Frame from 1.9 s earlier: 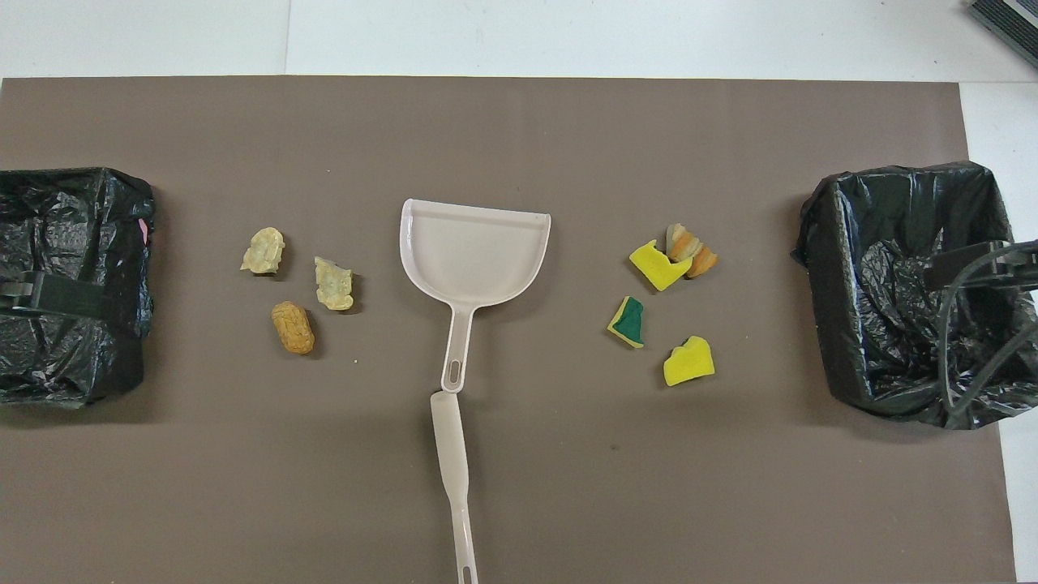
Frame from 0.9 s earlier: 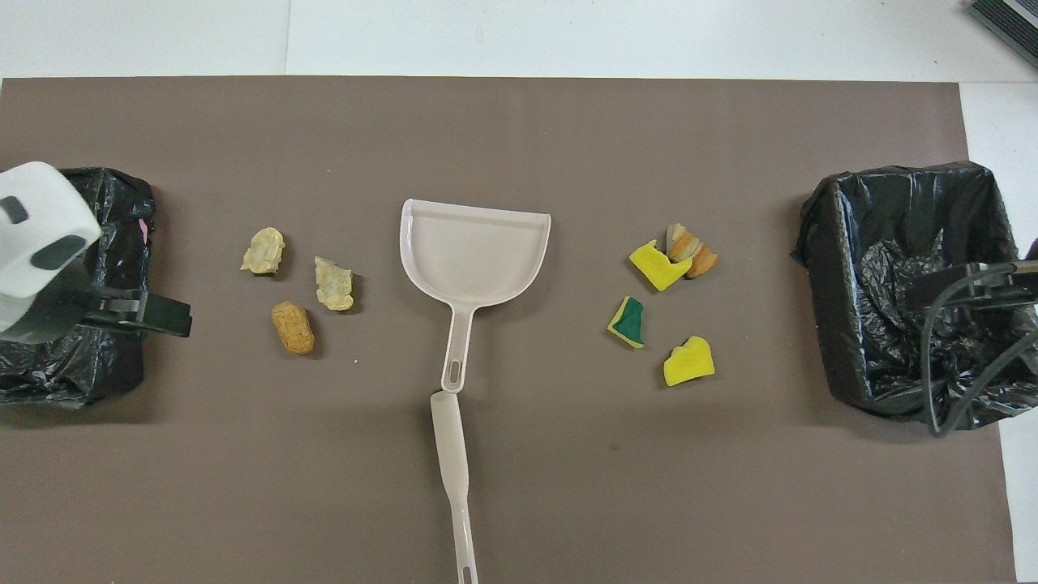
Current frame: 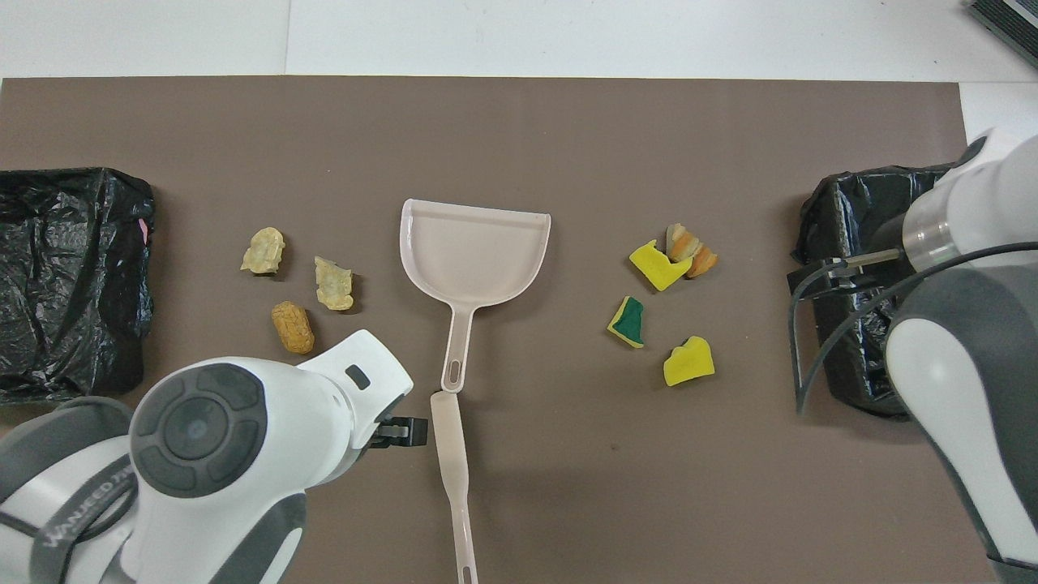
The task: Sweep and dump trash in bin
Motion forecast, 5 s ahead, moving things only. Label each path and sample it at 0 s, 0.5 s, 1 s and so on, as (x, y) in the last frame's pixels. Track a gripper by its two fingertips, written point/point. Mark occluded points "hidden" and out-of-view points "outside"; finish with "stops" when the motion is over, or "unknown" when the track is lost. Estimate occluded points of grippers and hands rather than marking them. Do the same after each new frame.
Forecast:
beige hand brush: (456, 483) (456, 483) (456, 483) (456, 483) (456, 484) (458, 485) (453, 485) (401, 473) (307, 423) (199, 323) (189, 256)
robot's left gripper: (402, 427)/(326, 424) (469, 485)/(400, 481) (494, 532)/(430, 527) (489, 528)/(436, 526) (480, 527)/(446, 527) (479, 529)/(445, 528) (466, 525)/(449, 525) (418, 506)/(399, 506) (304, 469)/(285, 466) (191, 369)/(172, 365) (179, 298)/(161, 293)
robot's right gripper: (875, 278)/(797, 290) (741, 267)/(670, 276) (735, 266)/(665, 273) (735, 266)/(665, 274) (734, 266)/(665, 274) (734, 266)/(665, 274) (734, 266)/(665, 274) (703, 274)/(633, 277) (621, 300)/(550, 290) (503, 352)/(438, 344) (484, 355)/(425, 351)

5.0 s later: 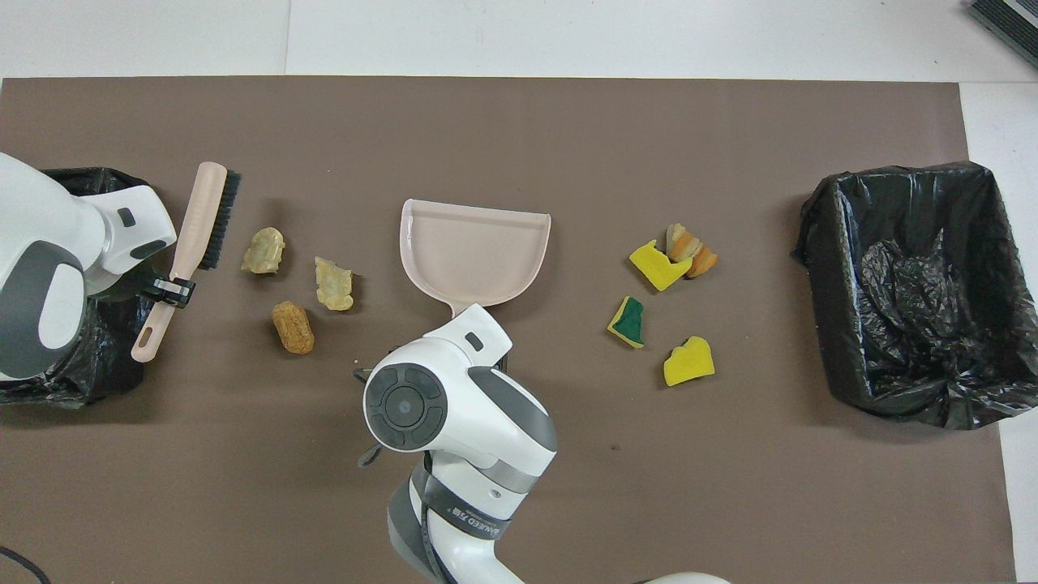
beige dustpan: (472, 273) (472, 273) (478, 250) (507, 236) (512, 271) (520, 281) (517, 297) (501, 319) (500, 324) stops
beige hand brush: (190, 256) (185, 250) (182, 258) (191, 277) (263, 318) (282, 324) (281, 326) (302, 329) (369, 344) (333, 352) (291, 385)
small pale croissant piece: (264, 250) (264, 250) (264, 250) (264, 250) (300, 256) (319, 261) (323, 265) (344, 268) (402, 277) (431, 287) (437, 293)
pointed pale croissant piece: (334, 284) (334, 284) (334, 284) (334, 284) (334, 284) (348, 291) (357, 295) (371, 302) (407, 315) (430, 327) (435, 334)
golden brown nugget: (294, 328) (294, 328) (294, 328) (294, 328) (303, 328) (317, 336) (324, 339) (334, 346) hidden (345, 355) (345, 355)
robot's left gripper: (180, 299)/(162, 294) (174, 293)/(156, 288) (173, 298)/(155, 295) (211, 328)/(193, 328) (272, 356)/(255, 356) (294, 361)/(277, 361) (240, 357)/(222, 359) (316, 366)/(299, 366) (397, 390)/(380, 388) (356, 404)/(337, 404) (285, 418)/(267, 423)
robot's right gripper: (484, 355)/(425, 352) (472, 348)/(447, 347) (499, 325)/(478, 329) (587, 289)/(570, 303) (595, 287)/(588, 307) (600, 282)/(597, 303) (579, 280)/(581, 301) (576, 290)/(581, 310) (576, 294)/(580, 314) stops

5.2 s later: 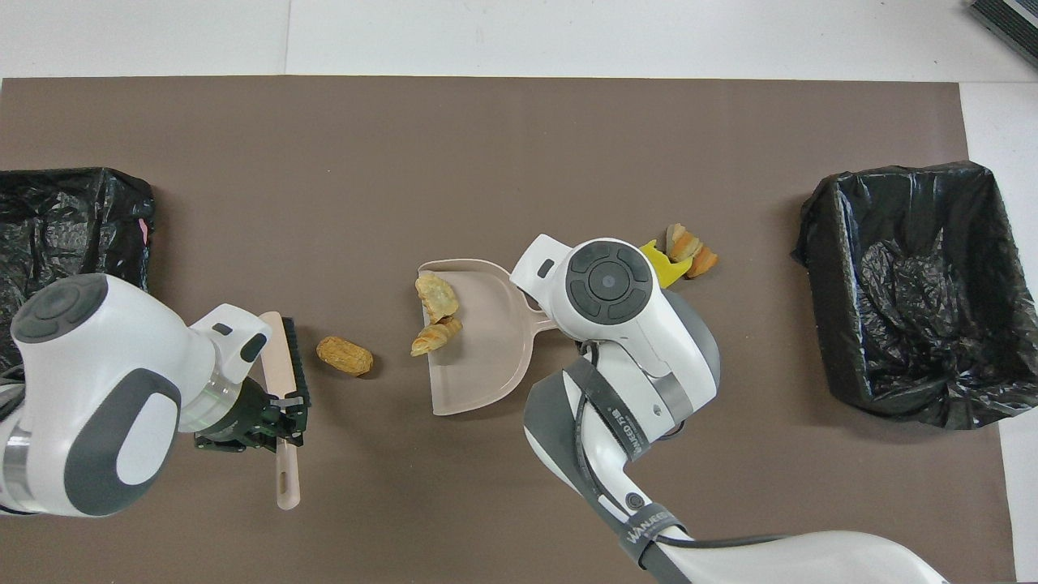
beige hand brush: (284, 404) (363, 409) (406, 409) (362, 358) (314, 344) (325, 354) (361, 371) (397, 379) (378, 378) (360, 370) (363, 349)
small pale croissant piece: (436, 295) (428, 302) (427, 302) (417, 316) (409, 321) (410, 320) (412, 320) (436, 318) (430, 301) (429, 292) (417, 295)
pointed pale croissant piece: (435, 336) (430, 342) (462, 366) (479, 374) (481, 374) (483, 375) (483, 375) (486, 377) (492, 368) (495, 360) (480, 365)
golden brown nugget: (345, 355) (395, 357) (429, 355) (445, 351) (447, 351) (449, 352) (449, 352) (457, 349) (466, 337) (469, 330) (456, 332)
robot's left gripper: (298, 437)/(280, 443) (388, 443)/(371, 446) (429, 434)/(411, 436) (374, 395)/(355, 398) (284, 372)/(265, 373) (301, 382)/(283, 381) (412, 434)/(395, 431) (417, 427)/(399, 426) (385, 419)/(366, 419) (352, 389)/(334, 390) (368, 385)/(351, 385)

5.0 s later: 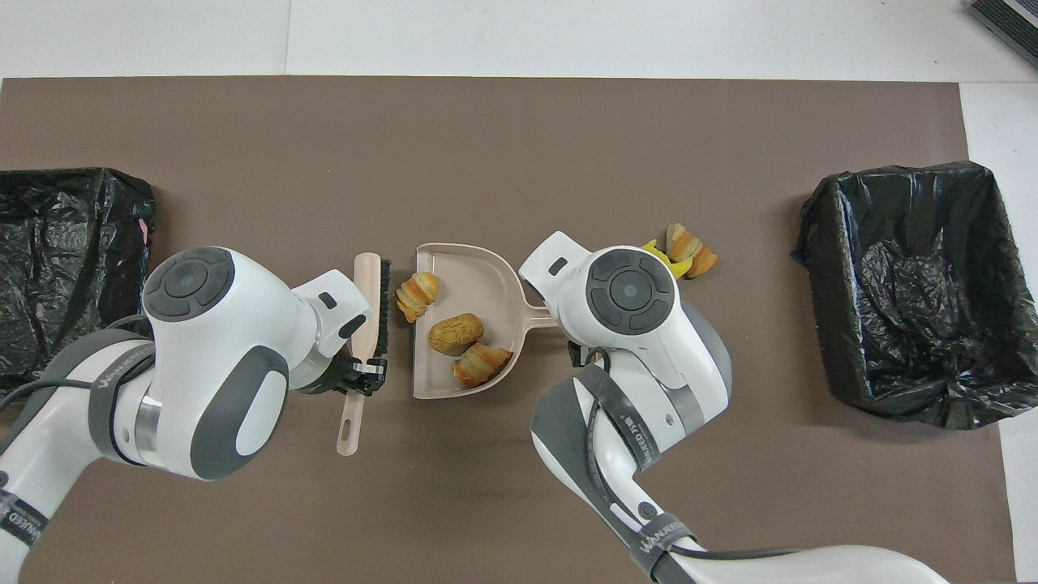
beige dustpan: (490, 320) (498, 312) (523, 295) (538, 284) (586, 265) (654, 252) (785, 257) (919, 289) (992, 289) (1028, 277) (1029, 298)
beige hand brush: (363, 349) (373, 354) (403, 363) (412, 360) (402, 399) (402, 433) (435, 451) (456, 463) (464, 467) stops
small pale croissant piece: (417, 295) (423, 290) (445, 278) (459, 266) (501, 246) (565, 231) (692, 235) (824, 268) (875, 278) (886, 279) (882, 283)
pointed pale croissant piece: (480, 365) (487, 356) (511, 341) (524, 332) (575, 318) (643, 308) (769, 313) (904, 341) (981, 342) (1025, 329) (941, 344)
golden brown nugget: (456, 333) (463, 325) (487, 308) (500, 299) (550, 281) (620, 268) (751, 271) (886, 301) (964, 300) (1010, 287) (944, 304)
robot's left gripper: (368, 385)/(350, 385) (401, 406)/(383, 404) (412, 394)/(393, 391) (393, 398)/(373, 396) (357, 424)/(337, 425) (421, 472)/(403, 473) (459, 493)/(441, 494) (473, 493)/(434, 495) (471, 463)/(409, 472) (377, 354)/(314, 373) (266, 348)/(203, 354)
robot's right gripper: (572, 304)/(572, 324) (602, 283)/(603, 303) (609, 277)/(610, 298) (623, 264)/(623, 285) (650, 245)/(651, 266) (759, 234)/(762, 257) (903, 241)/(906, 265) outside outside outside outside

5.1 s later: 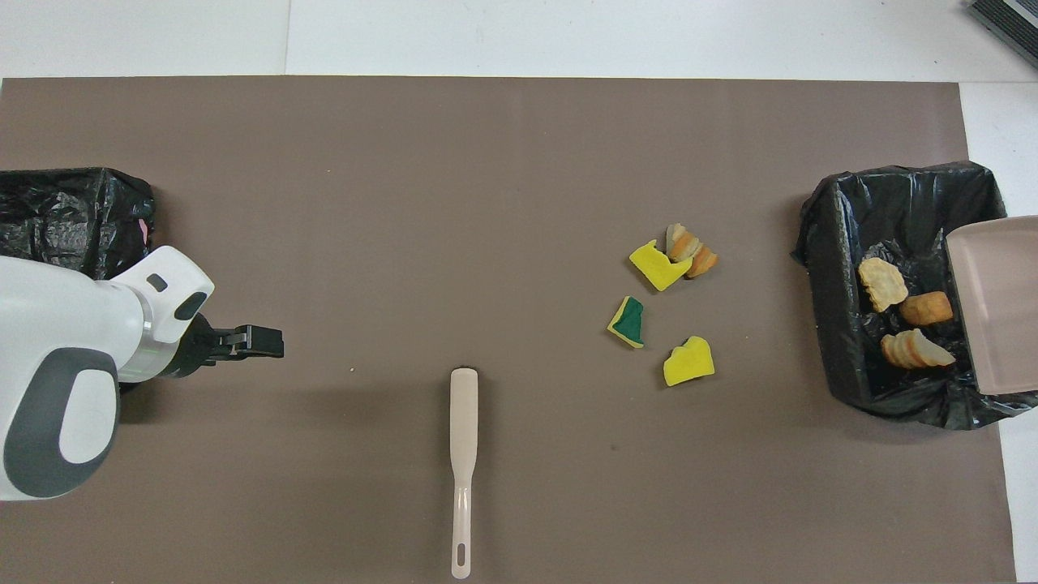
beige dustpan: (1028, 303) (1025, 285) (1009, 268) (708, 221) (625, 220) (563, 232) (490, 235) (467, 227) stops
robot's left gripper: (252, 348)/(186, 352) (170, 327)/(88, 330) (137, 273)/(50, 277) (141, 279)/(54, 282) (141, 281)/(55, 282) (142, 281)/(56, 282) (143, 282)/(57, 283) (143, 281)/(57, 282) (186, 217)/(103, 216) (339, 197)/(268, 199) (467, 234)/(404, 231)
robot's right gripper: outside outside (1014, 236)/(1006, 262) (804, 278)/(784, 297) (610, 300)/(586, 305) (489, 319)/(467, 319) (474, 295)/(446, 294) (488, 296)/(423, 293) (510, 393)/(441, 387) (507, 486)/(442, 483) (492, 507)/(445, 505)

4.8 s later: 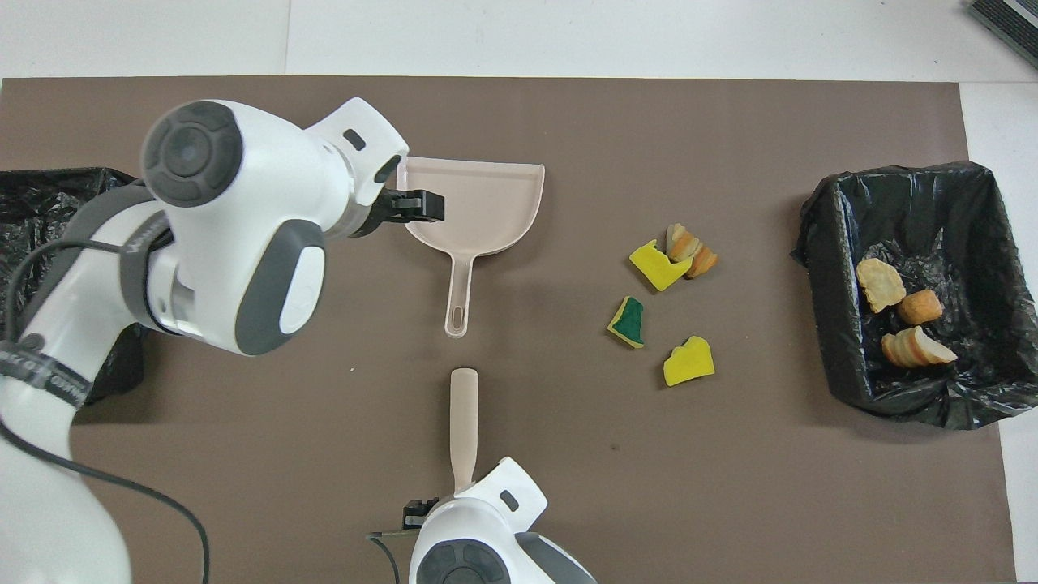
beige dustpan: (467, 227) (467, 227) (467, 227) (469, 228) (460, 219) (442, 205) (401, 231) (383, 278) (396, 300) (400, 308) (401, 312)
beige hand brush: (464, 467) (464, 467) (464, 467) (477, 461) (543, 426) (613, 388) (701, 338) (724, 307) (653, 319) (591, 331) (683, 334)
orange striped croissant piece: (691, 250) (691, 250) (691, 250) (691, 250) (691, 250) (691, 250) (691, 250) (670, 253) (615, 268) (547, 288) (533, 292)
notched yellow sponge piece: (659, 266) (659, 266) (659, 266) (659, 266) (659, 266) (659, 266) (659, 266) (644, 269) (593, 283) (524, 305) (506, 311)
green and yellow sponge piece: (626, 321) (626, 321) (626, 321) (626, 321) (626, 321) (626, 321) (626, 321) (626, 321) (605, 329) (552, 341) (546, 344)
robot's left gripper: (427, 210)/(360, 211) (489, 263)/(428, 257) (485, 289)/(426, 283) (469, 291)/(442, 288) (457, 290)/(437, 287) (387, 272)/(369, 262) (300, 303)/(287, 285) (307, 325)/(298, 306) (311, 347)/(303, 327) (319, 350)/(312, 330) (322, 352)/(315, 332)
robot's right gripper: (495, 504)/(440, 503) (491, 505)/(447, 504) (485, 510)/(450, 510) (477, 510)/(460, 510) (545, 475)/(526, 474) (665, 411)/(646, 411) (778, 348)/(761, 350) (741, 339)/(726, 343) (653, 372)/(637, 376) (580, 386)/(564, 388) (705, 373)/(688, 372)

